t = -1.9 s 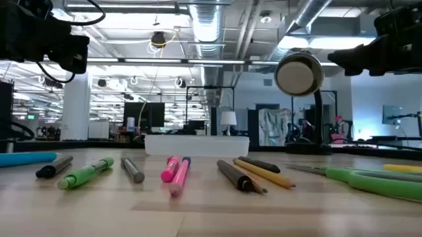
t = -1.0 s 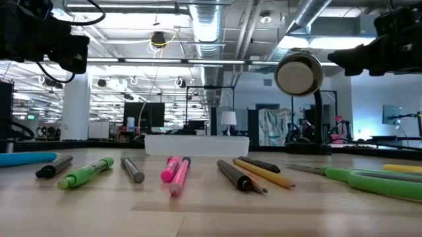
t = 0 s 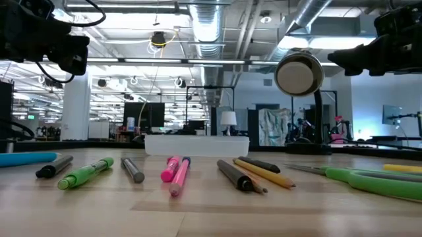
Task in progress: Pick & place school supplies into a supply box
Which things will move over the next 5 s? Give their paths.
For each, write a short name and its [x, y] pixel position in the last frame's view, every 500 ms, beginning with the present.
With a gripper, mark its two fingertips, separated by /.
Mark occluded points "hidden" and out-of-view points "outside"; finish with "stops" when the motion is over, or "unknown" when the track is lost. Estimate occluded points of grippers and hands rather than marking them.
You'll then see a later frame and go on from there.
robot's left gripper: [87, 41]/[70, 31] [102, 35]/[94, 18] [108, 47]/[104, 32] [108, 57]/[105, 43] [109, 59]/[107, 45] [109, 39]/[106, 25] outside outside outside outside [127, 6]/outside
robot's right gripper: [333, 56]/[328, 58] [333, 56]/[328, 58] [335, 33]/[329, 41] outside outside outside outside outside outside [321, 45]/[326, 53] outside

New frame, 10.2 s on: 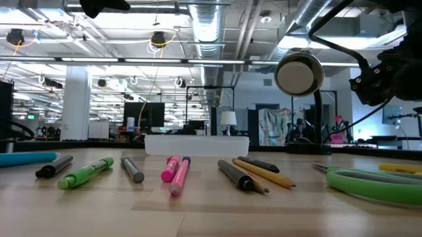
yellow marker: [404, 169] [398, 157] [393, 142] [390, 129] [387, 120] [356, 108] [284, 98] [229, 87] [208, 105] [210, 112] [211, 122]
robot's right gripper: outside outside outside outside outside [374, 101]/[375, 101] [275, 96]/[276, 97] [224, 87]/[225, 88] [206, 110]/[207, 110] [208, 112]/[208, 112] [211, 124]/[211, 124]

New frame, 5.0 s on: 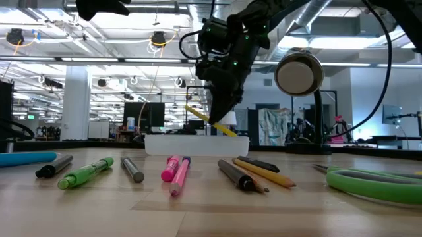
robot's left gripper: [130, 14]/[130, 4] [130, 14]/[130, 4] [129, 14]/[130, 4] [129, 14]/[130, 4] [130, 14]/[130, 4] [130, 14]/[130, 4] [130, 14]/[130, 4] [130, 14]/[130, 4] [128, 12]/[128, 1] [124, 15]/[124, 0] [117, 39]/[118, 24]
robot's right gripper: [211, 124]/[211, 124] [211, 126]/[211, 126] [210, 125]/[211, 126] [209, 125]/[210, 125] [209, 125]/[212, 127] [209, 125]/[215, 128] [206, 124]/[211, 127] [203, 115]/[208, 119] [201, 88]/[205, 93] [199, 77]/[202, 83] [213, 9]/[213, 19]

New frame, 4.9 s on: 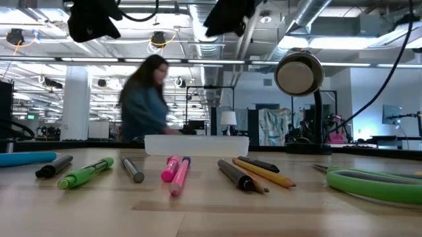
robot's left gripper: [118, 36]/[119, 21] [78, 49]/[82, 34] [14, 96]/[30, 89] [2, 134]/[20, 132] [7, 145]/[23, 146] [5, 148]/[21, 148] [14, 147]/[28, 147] [6, 149]/[20, 149] outside/[9, 169] outside [2, 167]/[6, 168]
robot's right gripper: [206, 24]/[207, 33] outside outside/[286, 8] outside/[295, 5] stops

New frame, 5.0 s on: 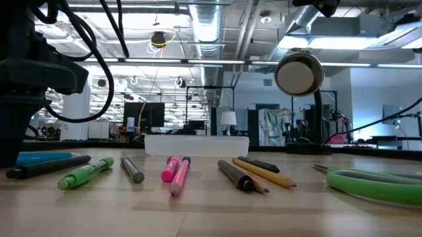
blue marker: [33, 159] [74, 140] [115, 122] [156, 103] [174, 99] [190, 100] [199, 119] [193, 145] [190, 152] stops
robot's left gripper: [2, 167]/[6, 168] [16, 162]/[20, 163] [80, 117]/[83, 117] [159, 105]/[160, 104] [182, 97]/[182, 97] [189, 102]/[189, 102] [205, 121]/[205, 122] [199, 133]/[198, 135] [202, 105]/[200, 103] [187, 49]/[183, 43] [162, 33]/[159, 28]
robot's right gripper: outside/[294, 4] outside/[294, 4] outside/[294, 4] outside/[293, 2] outside/[292, 4] outside/[289, 4] outside/[290, 3] outside/[298, 1] [332, 24]/[337, 39] [402, 45]/[416, 64] outside

